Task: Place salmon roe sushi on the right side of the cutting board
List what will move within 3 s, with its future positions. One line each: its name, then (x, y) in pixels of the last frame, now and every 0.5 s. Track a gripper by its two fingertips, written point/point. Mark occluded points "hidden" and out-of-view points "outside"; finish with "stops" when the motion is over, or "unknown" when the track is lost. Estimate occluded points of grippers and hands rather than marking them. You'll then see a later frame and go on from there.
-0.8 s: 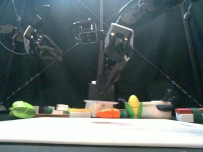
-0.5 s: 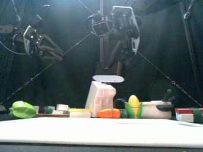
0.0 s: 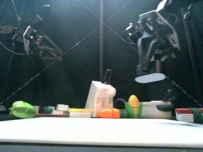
black salmon roe sushi: (150, 72) (173, 74) (182, 78) (189, 89) (193, 98) (197, 108) (199, 114)
robot's right gripper: (139, 60)/(149, 71) (161, 64)/(176, 73) (168, 68)/(185, 75) (174, 78)/(192, 83) (191, 95)/outside (192, 100)/outside (191, 100)/outside

